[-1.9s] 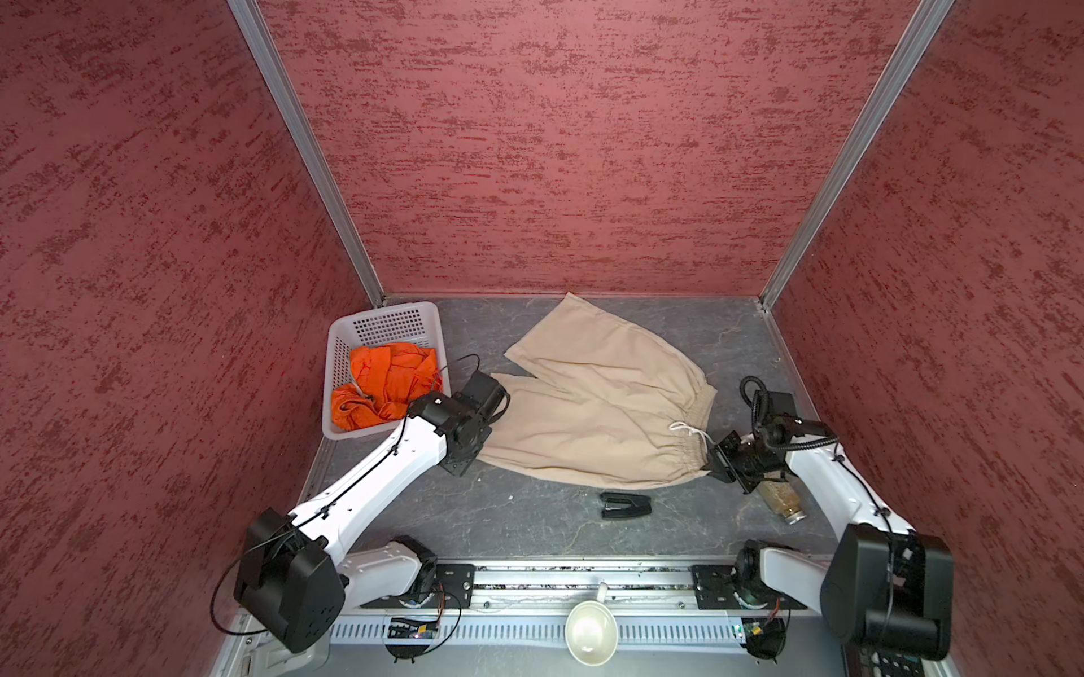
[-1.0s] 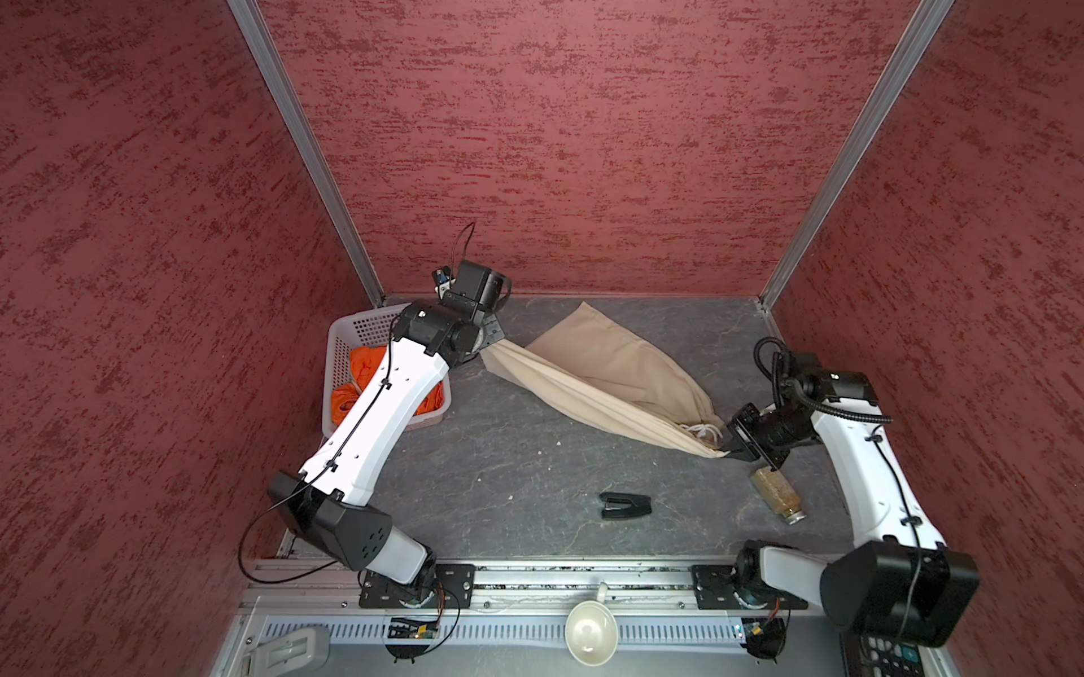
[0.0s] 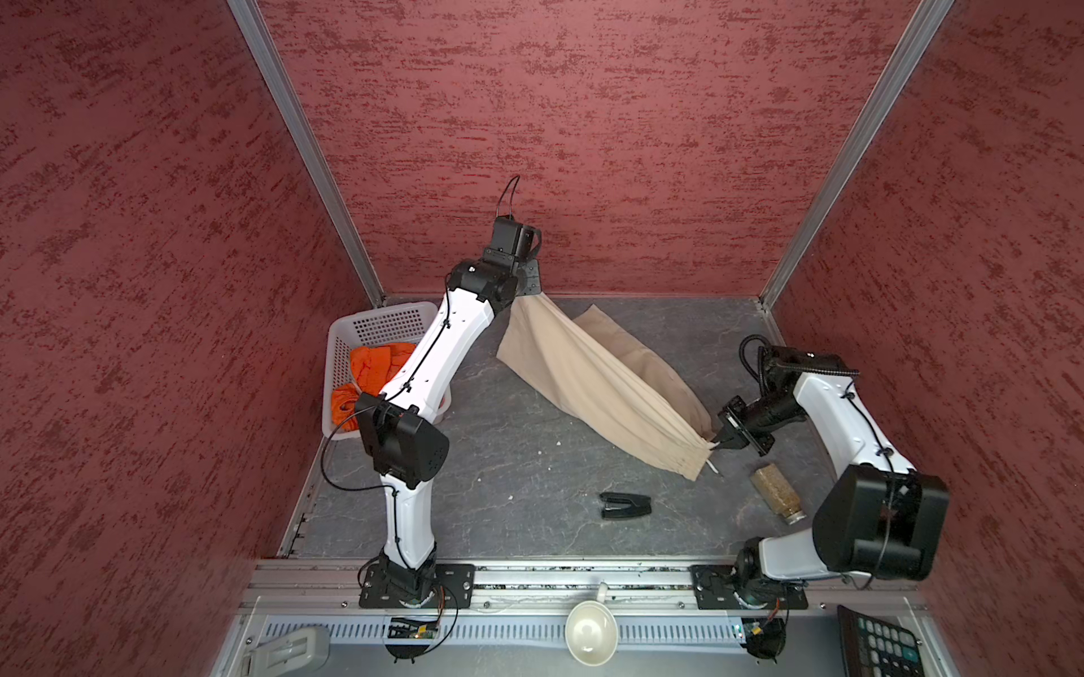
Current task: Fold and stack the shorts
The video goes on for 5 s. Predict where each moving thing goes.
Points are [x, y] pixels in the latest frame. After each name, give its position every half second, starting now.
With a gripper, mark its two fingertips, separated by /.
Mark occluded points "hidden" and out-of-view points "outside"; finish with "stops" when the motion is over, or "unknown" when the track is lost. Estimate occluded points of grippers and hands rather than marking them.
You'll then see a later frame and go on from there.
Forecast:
beige shorts: [605, 383] [605, 381] [605, 379] [610, 380] [615, 382] [618, 384] [616, 383] [618, 383] [613, 391] [607, 406] [599, 408]
robot's left gripper: [518, 275]/[518, 275] [527, 267]/[528, 267] [539, 267]/[539, 267] [554, 271]/[554, 271] [562, 279]/[563, 279] [560, 294]/[569, 293] [546, 303]/[557, 300] [543, 365]/[544, 365] [528, 407]/[529, 407] [512, 431]/[522, 429] [537, 390]/[538, 389]
robot's right gripper: [711, 448]/[712, 450] [712, 447]/[713, 448] [712, 445]/[713, 447] [713, 442]/[714, 443] [715, 436]/[716, 437] [712, 414]/[717, 427] [741, 374]/[748, 388] [674, 417]/[676, 421] [689, 419]/[692, 424] [681, 400]/[689, 407] [641, 433]/[649, 439]

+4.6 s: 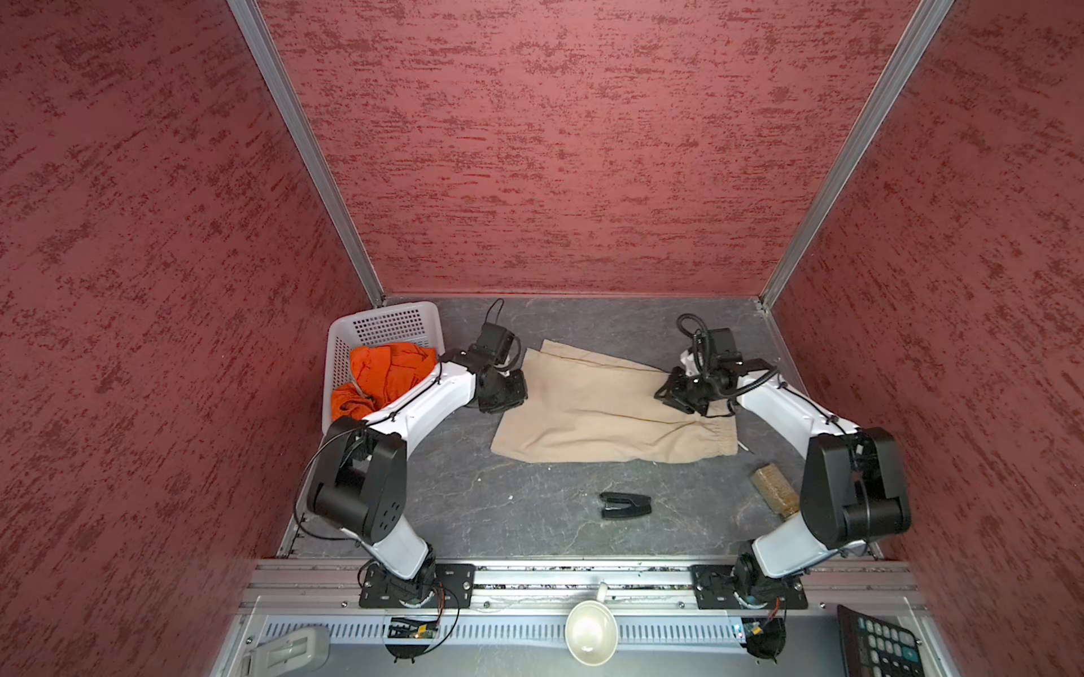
beige shorts: [606, 410] [596, 408] [586, 406] [591, 406] [589, 406] [584, 407] [566, 408] [560, 403] stops
robot's left gripper: [518, 404]/[523, 402] [533, 398]/[533, 398] [511, 402]/[517, 400] [524, 379]/[532, 376] [523, 386]/[531, 383] [535, 377]/[547, 374] [641, 386]/[655, 403] [670, 401]/[677, 427] [671, 408]/[673, 413] [669, 414]/[669, 415] [666, 423]/[666, 424]
robot's right gripper: [655, 396]/[663, 401] [644, 432]/[652, 438] [624, 418]/[633, 425] [708, 378]/[721, 395] [703, 417]/[713, 442] [700, 421]/[701, 423] [681, 413]/[682, 415] [677, 409]/[677, 411] [677, 401]/[678, 405] [678, 388]/[681, 417] [669, 407]/[672, 435]

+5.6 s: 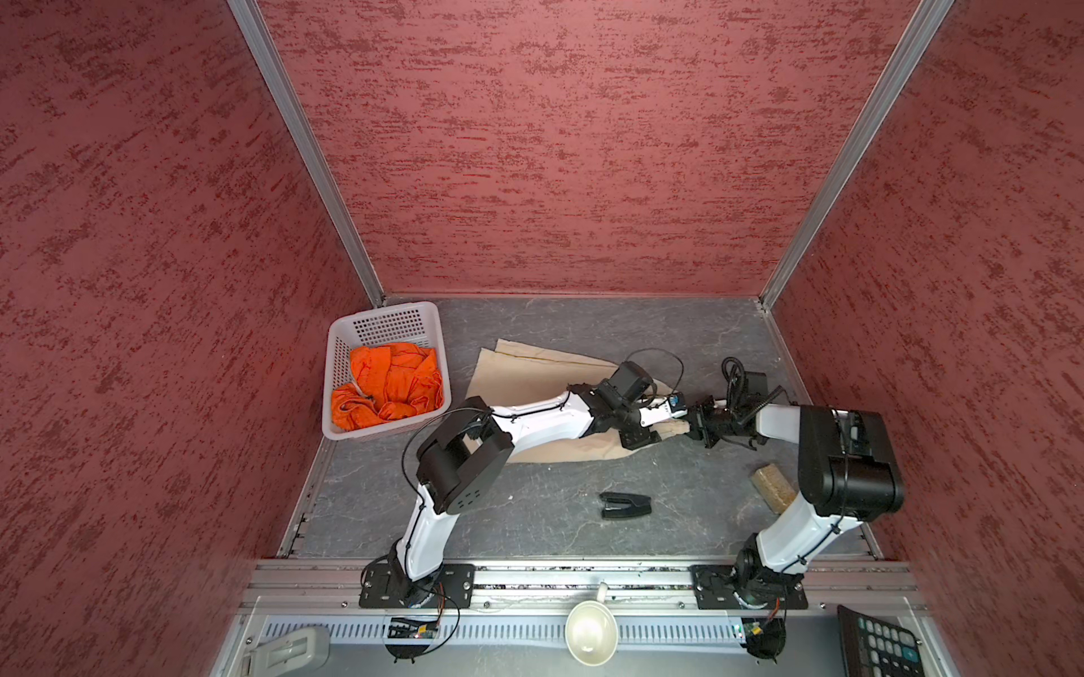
beige shorts: [556, 403] [596, 415] [629, 404] [643, 400] [629, 408] [623, 415] [621, 415] [637, 403] [675, 375] [706, 347] [704, 346]
robot's left gripper: [652, 416]/[659, 440] [586, 381]/[604, 395] [559, 386]/[571, 385] [566, 405]/[571, 403] [567, 403]/[570, 402] [551, 400]/[558, 397] [522, 394]/[531, 390] [519, 393]/[529, 389] [518, 382]/[528, 378] [518, 363]/[530, 359] [444, 339]/[471, 324]
robot's right gripper: [669, 416]/[671, 423] [708, 394]/[710, 397] [741, 346]/[745, 348] [695, 324]/[700, 325] [638, 347]/[642, 347] [584, 391]/[601, 392] [572, 375]/[595, 376] [563, 409]/[586, 405] [645, 367]/[667, 367] [655, 348]/[676, 344] [665, 317]/[690, 314]

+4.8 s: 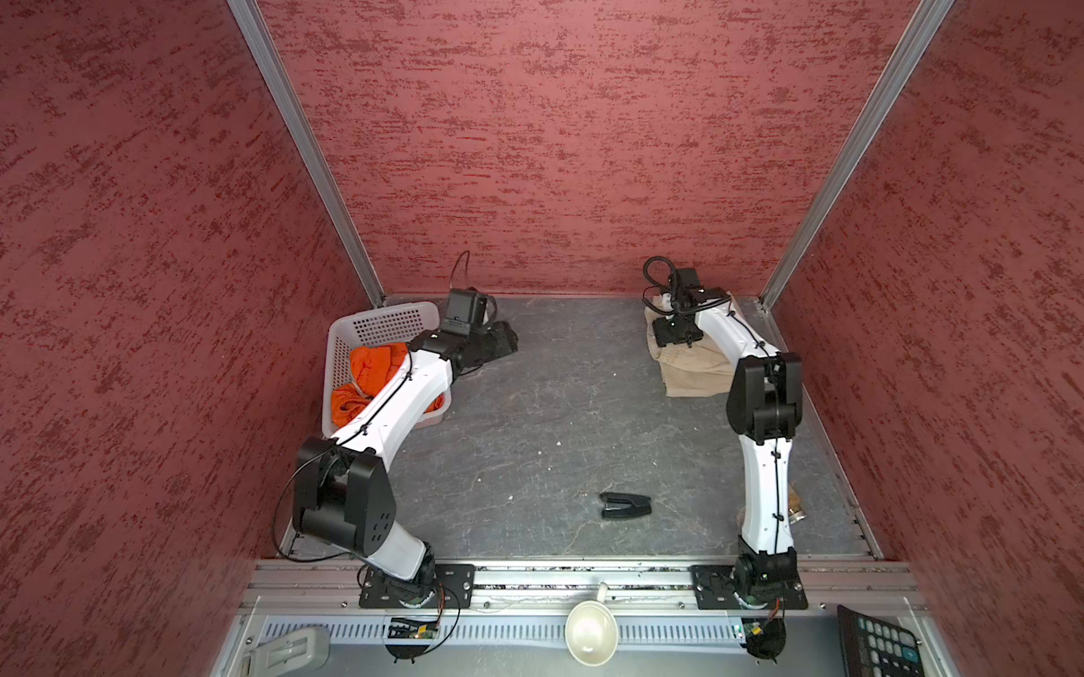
orange shorts: [388, 384] [388, 384] [388, 384] [395, 315] [452, 299] [544, 354] [567, 382] [570, 380] [572, 377] [561, 372] [523, 355]
robot's left gripper: [493, 346]/[515, 338] [380, 366]/[410, 343] [392, 392]/[420, 376] [398, 354]/[399, 354] [433, 233]/[435, 233] [507, 327]/[535, 328] [483, 369]/[509, 357] [485, 401]/[512, 391] [496, 412]/[510, 407] [496, 332]/[498, 332] [552, 309]/[554, 309]
robot's right gripper: [659, 340]/[681, 336] [630, 342]/[653, 344] [600, 357]/[621, 362] [601, 348]/[621, 352] [603, 316]/[622, 320] [617, 327]/[638, 333] [560, 385]/[581, 381] [575, 414]/[596, 413] [575, 413]/[596, 413] [554, 380]/[574, 381] [621, 333]/[636, 343]

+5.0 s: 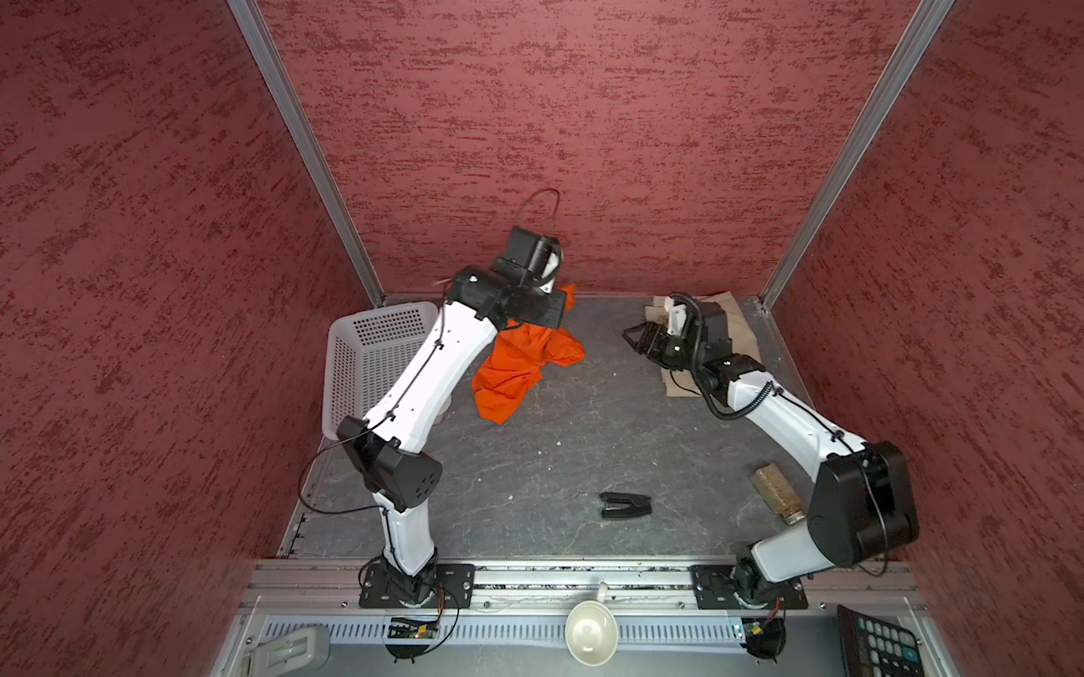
orange shorts: [523, 355] [531, 359] [539, 363] [547, 367] [546, 360] [545, 357] [550, 360] [554, 363] stops
robot's left gripper: [552, 309]/[554, 309] [560, 365]/[586, 367] [502, 370]/[524, 357] [491, 374]/[515, 360] [557, 361]/[578, 367] [580, 365]/[593, 385] [590, 367]/[596, 379] [602, 375]/[602, 376] [603, 379]/[604, 380] [605, 383]/[606, 384] [595, 376]/[605, 392]
robot's right gripper: [621, 333]/[636, 343] [627, 383]/[641, 398] [602, 414]/[613, 428] [605, 415]/[606, 417] [601, 370]/[602, 371] [601, 367]/[601, 369] [602, 363]/[602, 365] [617, 355]/[620, 375] [611, 352]/[613, 374] [608, 359]/[610, 380] [609, 386]/[609, 388]

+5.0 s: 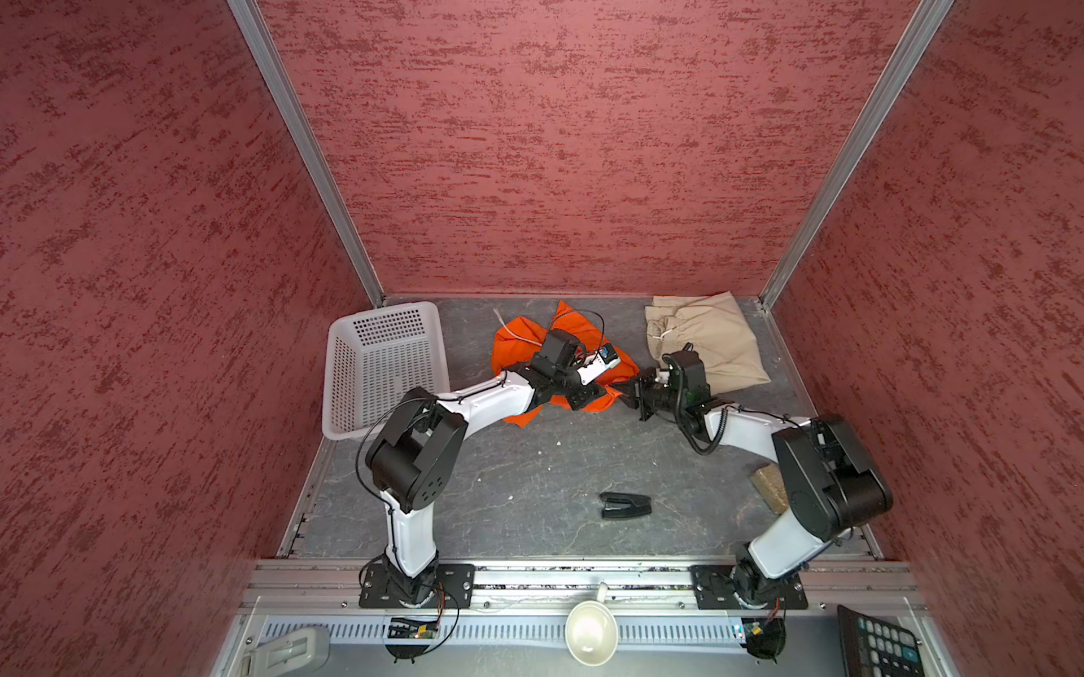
orange shorts: [559, 362] [574, 377] [574, 377] [574, 377] [574, 377] [573, 375] [562, 370] [567, 381] stops
robot's left gripper: [595, 376]/[605, 392] [508, 356]/[527, 351] [500, 397]/[518, 381] [508, 394]/[520, 381] [509, 395]/[521, 380] [512, 389]/[513, 387] [498, 355]/[501, 353] [491, 401]/[506, 392] [508, 398]/[519, 386] [514, 408]/[525, 396] [511, 413]/[523, 400]
robot's right gripper: [609, 386]/[609, 388] [627, 425]/[627, 427] [627, 427]/[628, 429] [627, 428]/[628, 430] [627, 428]/[628, 430] [631, 424]/[631, 426] [634, 377]/[635, 378] [639, 422]/[640, 424] stops

